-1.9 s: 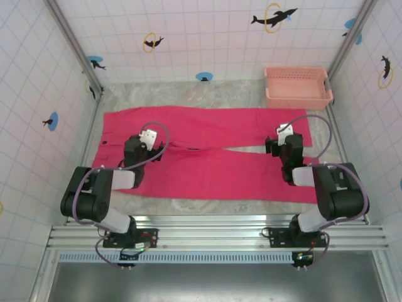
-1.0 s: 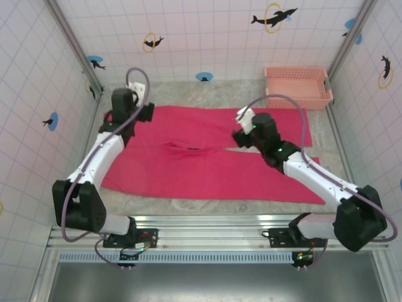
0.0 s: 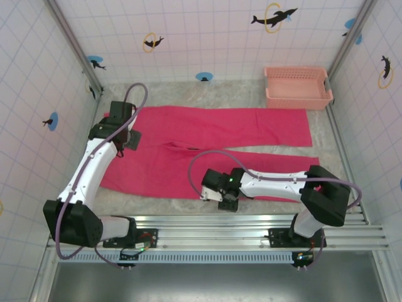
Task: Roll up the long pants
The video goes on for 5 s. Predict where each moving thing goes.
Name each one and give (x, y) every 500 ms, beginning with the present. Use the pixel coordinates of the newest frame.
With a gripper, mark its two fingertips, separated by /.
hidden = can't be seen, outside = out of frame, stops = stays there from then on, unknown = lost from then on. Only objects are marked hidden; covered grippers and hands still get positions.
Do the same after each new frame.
red long pants: (204, 154) (204, 153) (204, 151) (204, 148) (205, 146) (207, 142) (209, 137) (209, 132) stops
robot's left gripper: (107, 130)/(130, 138) (111, 135)/(134, 146) (139, 144)/(154, 163) (153, 158)/(165, 177) (154, 162)/(165, 180) (158, 160)/(158, 160) (154, 115)/(154, 116) (159, 104)/(159, 105) (142, 102)/(159, 109) (142, 97)/(160, 101) (142, 104)/(160, 108)
robot's right gripper: (226, 207)/(228, 193) (227, 197)/(227, 196) (221, 168)/(221, 168) (222, 156)/(222, 156) (225, 148)/(225, 148) (230, 144)/(230, 144) (230, 116)/(230, 116) (228, 105)/(228, 105) (231, 107)/(240, 103) (235, 125)/(245, 120) (229, 180)/(238, 173)

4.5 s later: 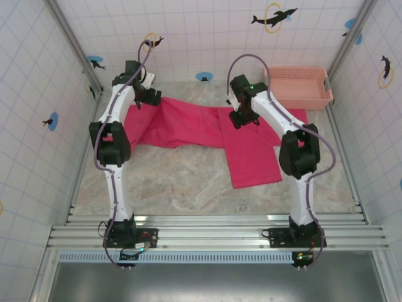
red long pants: (210, 131) (210, 132) (210, 132) (210, 133) (210, 133) (205, 130) (202, 128) stops
robot's left gripper: (142, 97)/(160, 101) (142, 104)/(160, 108) (142, 105)/(160, 109) (143, 106)/(161, 110) (143, 107)/(161, 111) (143, 108)/(160, 111) (142, 111)/(160, 114) (138, 100)/(157, 104) (129, 111)/(147, 119) (129, 139)/(144, 150) (127, 150)/(138, 157)
robot's right gripper: (235, 126)/(245, 121) (229, 180)/(238, 174) (239, 181)/(239, 181) (245, 167)/(254, 162) (232, 186)/(241, 180) (250, 170)/(251, 169) (289, 119)/(291, 119) (304, 103)/(307, 103) (301, 106)/(315, 104) (300, 103)/(314, 103) (294, 105)/(307, 104)

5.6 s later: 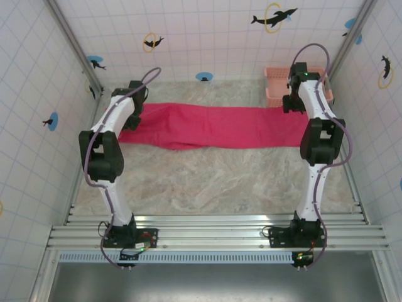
red long pants: (205, 126) (205, 126) (205, 126) (205, 126) (205, 126) (211, 129) (222, 136) (223, 142) (216, 145) (205, 147) (195, 150)
robot's left gripper: (119, 127)/(120, 127) (110, 109)/(114, 111) (109, 113)/(127, 121) (133, 118)/(152, 124) (168, 121)/(187, 125) (173, 134)/(192, 135) (204, 152)/(224, 150) (196, 136)/(215, 132) (144, 147)/(164, 140) (123, 153)/(141, 142) (127, 152)/(144, 141)
robot's right gripper: (288, 111)/(301, 110) (292, 125)/(306, 124) (309, 139)/(322, 145) (297, 142)/(308, 149) (302, 140)/(306, 142) (308, 137)/(309, 138) (331, 124)/(332, 125) (305, 99)/(306, 100) (235, 98)/(236, 98) (178, 130)/(179, 130) (158, 138)/(159, 138)

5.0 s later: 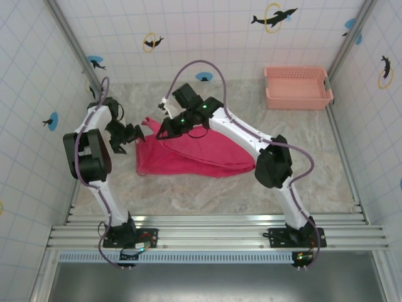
red long pants: (195, 150) (194, 152) (194, 152) (196, 151) (199, 149) (203, 144) (208, 137) (211, 133) (211, 133) (210, 136) (207, 143)
robot's left gripper: (127, 152)/(144, 141) (115, 146)/(133, 135) (146, 149)/(166, 143) (156, 168)/(176, 162) (158, 165)/(178, 159) (180, 131)/(195, 120) (199, 104)/(208, 91) (197, 101)/(204, 89) (187, 93)/(198, 83) (166, 126)/(183, 122) (154, 135)/(173, 135)
robot's right gripper: (158, 138)/(159, 138) (165, 150)/(172, 150) (240, 128)/(250, 128) (243, 147)/(249, 147) (244, 151)/(245, 151) (244, 171)/(245, 171) (210, 182)/(221, 181) (232, 175)/(237, 163) (226, 175)/(227, 163) (222, 177)/(223, 170) (217, 181)/(217, 180)

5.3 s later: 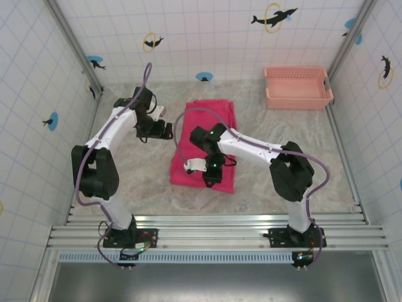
red long pants: (206, 147) (204, 147) (203, 150) (202, 149) (202, 149) (201, 148) (201, 147) (200, 147) (196, 141) stops
robot's left gripper: (152, 136)/(172, 137) (159, 139)/(178, 144) (169, 142)/(184, 149) (175, 162)/(180, 164) (180, 166)/(182, 166) (175, 169)/(175, 169) stops
robot's right gripper: (209, 186)/(209, 185) (205, 168)/(206, 167) (202, 174)/(203, 173) (202, 171)/(203, 171) (202, 171)/(202, 171) (203, 169)/(204, 168) (212, 166)/(216, 164) (212, 178)/(214, 176) (218, 164)/(218, 164) (225, 160)/(228, 151) (214, 185)/(215, 174)

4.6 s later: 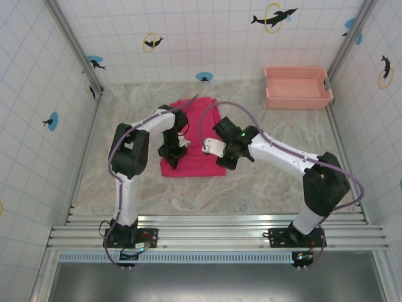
red long pants: (195, 138) (195, 138) (191, 147) (187, 157) (186, 154) (187, 152) (188, 149) (188, 147) (187, 146) (186, 144) (179, 144)
robot's left gripper: (174, 168)/(174, 168) (174, 168)/(174, 168) (173, 167)/(173, 167) (160, 150)/(165, 152) (160, 154)/(164, 156) (155, 148)/(159, 149) (172, 157)/(172, 157) (174, 158)/(174, 158) (172, 158)/(172, 158) stops
robot's right gripper: (221, 165)/(224, 155) (213, 185)/(214, 174) (202, 171)/(202, 170) (195, 188)/(195, 187) (195, 168)/(196, 168) (195, 165)/(196, 165) (195, 161)/(196, 161) (196, 159)/(199, 159) (204, 156)/(208, 151) (203, 187)/(203, 176) (196, 169)/(196, 159)

